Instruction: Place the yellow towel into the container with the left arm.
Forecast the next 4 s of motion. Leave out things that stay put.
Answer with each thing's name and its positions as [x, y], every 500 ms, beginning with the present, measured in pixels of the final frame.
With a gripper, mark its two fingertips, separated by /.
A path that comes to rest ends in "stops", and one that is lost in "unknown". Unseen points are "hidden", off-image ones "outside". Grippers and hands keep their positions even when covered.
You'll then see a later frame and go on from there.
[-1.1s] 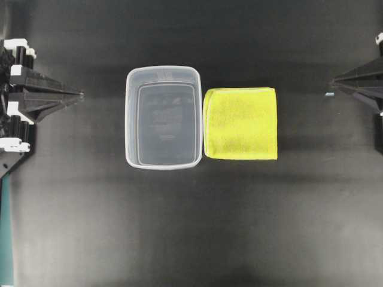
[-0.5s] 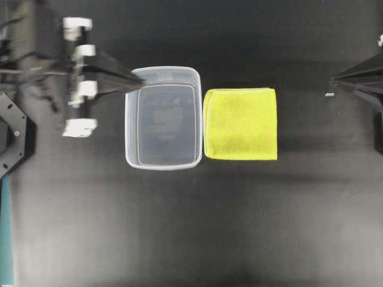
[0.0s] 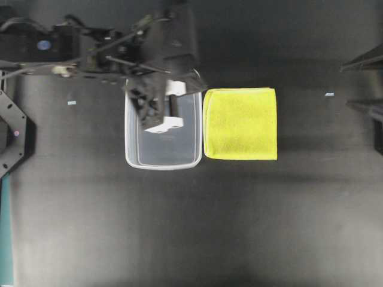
yellow towel: [241, 124] [241, 124] [241, 124] [241, 127] [244, 113] [176, 109] [162, 109] [165, 113] [166, 118]
left gripper: [206, 85]/[206, 88] [253, 82]/[249, 109] [243, 102]/[241, 135] [241, 119]/[241, 125] [243, 99]/[242, 105] [174, 94]/[173, 99] [158, 97]/[157, 101] [166, 91]/[161, 108] [173, 79]/[162, 117]
right gripper: [341, 68]/[347, 104] [368, 62]/[375, 106] [370, 61]/[377, 105] [373, 60]/[379, 104] [374, 60]/[380, 105] [372, 61]/[378, 105] stops

